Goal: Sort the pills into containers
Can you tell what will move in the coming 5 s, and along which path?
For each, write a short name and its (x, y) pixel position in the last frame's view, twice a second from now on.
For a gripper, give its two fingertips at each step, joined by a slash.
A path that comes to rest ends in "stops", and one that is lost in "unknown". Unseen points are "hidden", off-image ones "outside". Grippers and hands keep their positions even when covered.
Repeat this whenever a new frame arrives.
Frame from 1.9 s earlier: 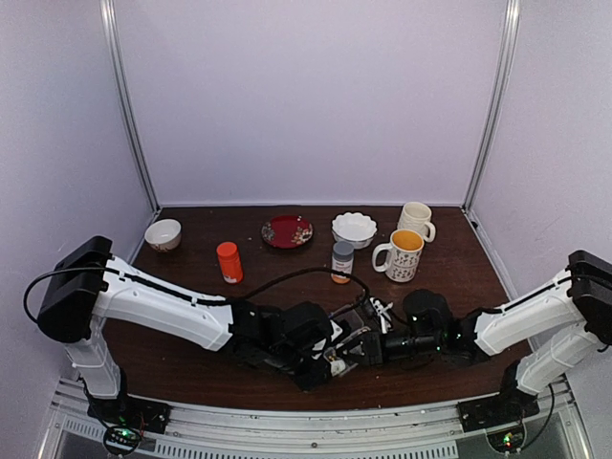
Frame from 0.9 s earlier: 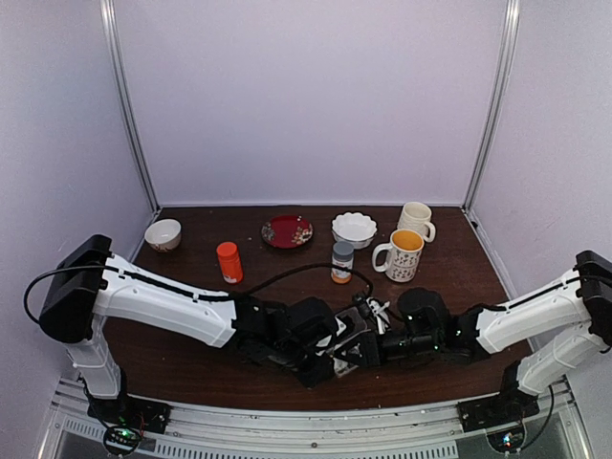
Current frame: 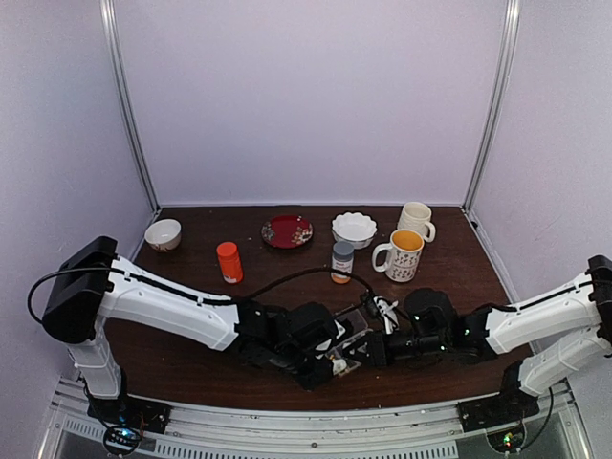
small white pill bottle: (336, 363) (333, 357) (330, 349) (334, 339) (337, 339) (340, 339) (342, 340) (345, 337) (348, 335) (349, 337) (351, 354)
small white bottle cap: hidden hidden (369, 322) (367, 316) (361, 321) (362, 327) (369, 335) (368, 340) (369, 332) (367, 329) (366, 346)
robot's left gripper: (323, 369)/(330, 376) (314, 368)/(321, 374) (320, 354)/(326, 361) (327, 331)/(330, 342) (331, 337)/(330, 351) (337, 349)/(336, 362) (337, 342)/(337, 355) (340, 338)/(341, 350) (340, 337)/(341, 349) (343, 342)/(344, 354) (343, 360)/(344, 372)
robot's right gripper: (345, 353)/(350, 351) (357, 341)/(362, 339) (365, 329)/(370, 324) (373, 315)/(374, 306) (361, 329)/(358, 317) (359, 344)/(357, 331) (368, 349)/(365, 336) (366, 352)/(365, 339) (376, 338)/(375, 325) (366, 340)/(365, 327) (365, 361)/(364, 348)

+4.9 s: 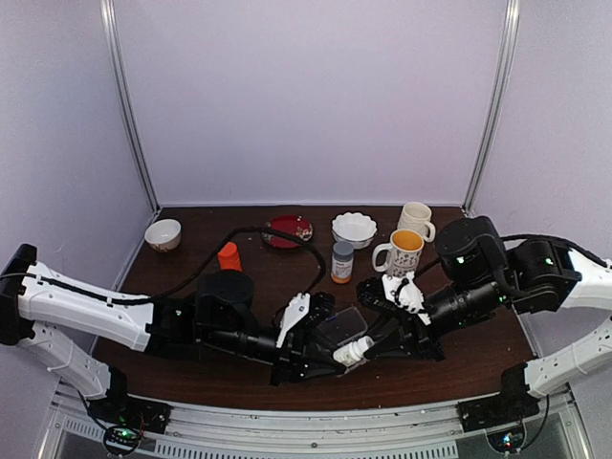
small white pill bottle: (351, 352) (353, 370) (356, 363) (356, 361) (347, 347) (331, 318) hidden (336, 286) (334, 302) (335, 310) (336, 313)
small white bottle cap: (365, 344) (368, 362) (373, 359) (372, 356) (364, 343) (345, 315) hidden (346, 284) (348, 299) (348, 307) (350, 309)
robot's left gripper: (344, 356)/(344, 367) (344, 372)/(342, 382) (348, 366)/(344, 373) (350, 368)/(346, 375) (340, 354)/(338, 363) (323, 324)/(323, 337) (322, 278)/(325, 292) (322, 279)/(325, 293) (327, 304)/(327, 316) (327, 312)/(326, 324) (328, 315)/(327, 327)
robot's right gripper: (365, 356)/(364, 343) (367, 374)/(364, 360) (371, 371)/(368, 355) (371, 373)/(367, 358) (361, 364)/(359, 349) (340, 333)/(343, 325) (340, 287)/(345, 290) (364, 289)/(372, 275) (377, 327)/(373, 291) (361, 327)/(354, 296) (351, 319)/(347, 304)

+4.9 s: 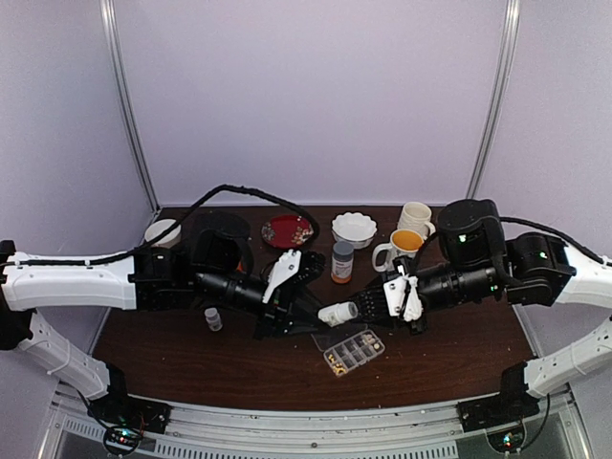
small white pill bottle: (337, 314) (331, 305) (328, 293) (326, 278) (329, 278) (333, 286) (339, 306) (340, 313) (341, 319) (350, 302) (360, 284)
small white bottle cap: (351, 310) (345, 300) (341, 295) hidden hidden (345, 284) (352, 302) (353, 309) (355, 315) (363, 299) (372, 281)
robot's left gripper: (328, 315)/(327, 327) (326, 314)/(325, 326) (319, 287)/(321, 300) (318, 271)/(319, 285) (322, 261)/(323, 275) (323, 287)/(325, 300) (331, 311)/(330, 324) (334, 319)/(333, 331) (333, 321)/(332, 333) (319, 294)/(320, 307) (319, 275)/(321, 290)
robot's right gripper: (351, 320)/(347, 303) (346, 317)/(345, 303) (339, 290)/(346, 287) (340, 278)/(345, 285) (346, 265)/(357, 280) (378, 285)/(384, 266) (364, 330)/(361, 299) (356, 326)/(352, 298) (353, 325)/(350, 310) (337, 300)/(341, 289) (346, 283)/(352, 275)

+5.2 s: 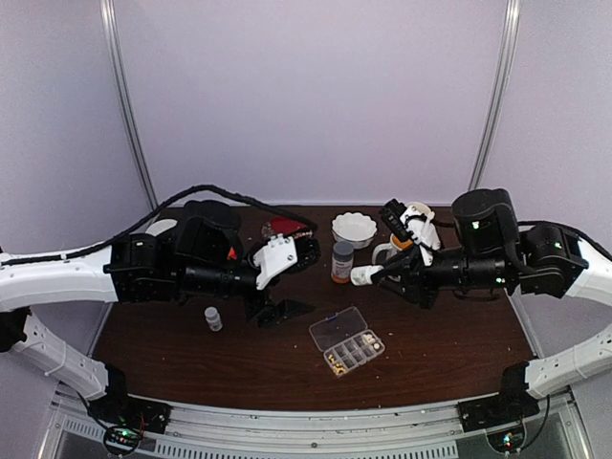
small white pill bottle: (364, 275) (392, 291) (409, 303) (407, 306) stops
small white bottle cap: (377, 273) hidden hidden hidden (408, 302) stops
robot's left gripper: (304, 268)/(313, 307) (259, 250)/(287, 290) (228, 247)/(263, 275) (227, 252)/(262, 280) (225, 267)/(260, 291) (207, 272)/(245, 285) (205, 273)/(243, 285) (208, 277)/(245, 290) (210, 279)/(246, 292) stops
robot's right gripper: (375, 276)/(381, 268) (407, 299)/(415, 295) (410, 302)/(417, 298) (400, 296)/(423, 283) (393, 246)/(428, 229) (368, 238)/(404, 228) (331, 245)/(361, 236) (331, 252)/(356, 244) (331, 248)/(356, 240) (332, 248)/(361, 238) (336, 250)/(363, 240)

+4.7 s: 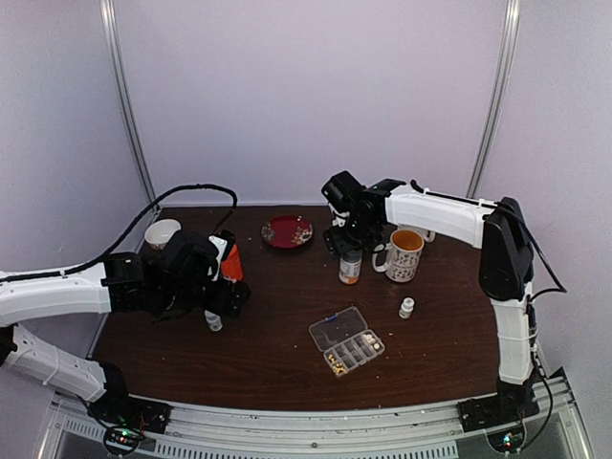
grey bottle with orange and white label: (350, 265) (350, 265) (350, 265) (351, 264) (345, 259) (321, 247) (288, 240) (278, 241) (281, 240) (297, 259) (301, 267)
grey bottle cap with orange rim: (352, 251) (352, 251) (352, 251) hidden hidden hidden (311, 223) (304, 224) (308, 222) (327, 246) (332, 256)
robot's left gripper: (214, 280)/(249, 293) (215, 280)/(250, 293) (216, 282)/(251, 295) (218, 281)/(253, 294) (219, 281)/(253, 294) (234, 265)/(265, 283) (257, 235)/(285, 282) (258, 232)/(278, 262) (267, 241)/(278, 265) (290, 263)/(292, 286) (289, 276)/(292, 294)
robot's right gripper: (336, 250)/(363, 240) (339, 248)/(360, 241) (340, 249)/(364, 240) (342, 254)/(364, 246) (345, 253)/(363, 246) (323, 222)/(341, 217) (301, 215)/(314, 218) (292, 216)/(303, 222) (298, 230)/(302, 217) (328, 268)/(319, 230) (330, 272)/(317, 251)

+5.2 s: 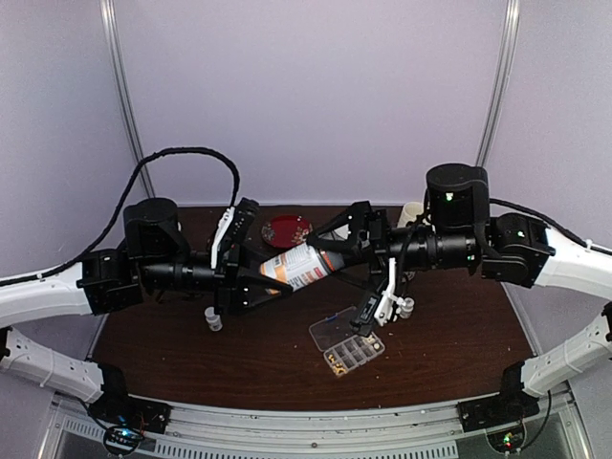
grey bottle with orange and white label: (299, 267) (286, 258) (280, 255) (279, 257) (279, 258) (284, 266) (284, 266) (286, 268) stops
grey bottle cap with orange rim: (331, 254) (316, 244) (309, 242) (308, 244) (309, 246) (314, 257) (314, 258) (318, 259) (327, 263) (336, 262) (351, 245)
robot's left gripper: (288, 271)/(290, 289) (275, 263)/(277, 284) (270, 261)/(273, 284) (268, 257)/(272, 282) (266, 255)/(270, 282) (272, 265)/(276, 292) (272, 265)/(276, 292) (271, 263)/(276, 291) (277, 262)/(280, 288) (283, 275)/(284, 300) (280, 267)/(282, 291)
robot's right gripper: (329, 271)/(309, 240) (355, 300)/(354, 239) (356, 240)/(365, 193) (328, 251)/(343, 272) (322, 221)/(331, 255) (314, 219)/(329, 250) (305, 244)/(324, 265) (307, 251)/(319, 264) (323, 268)/(321, 240) (336, 282)/(327, 255) (348, 262)/(344, 242)

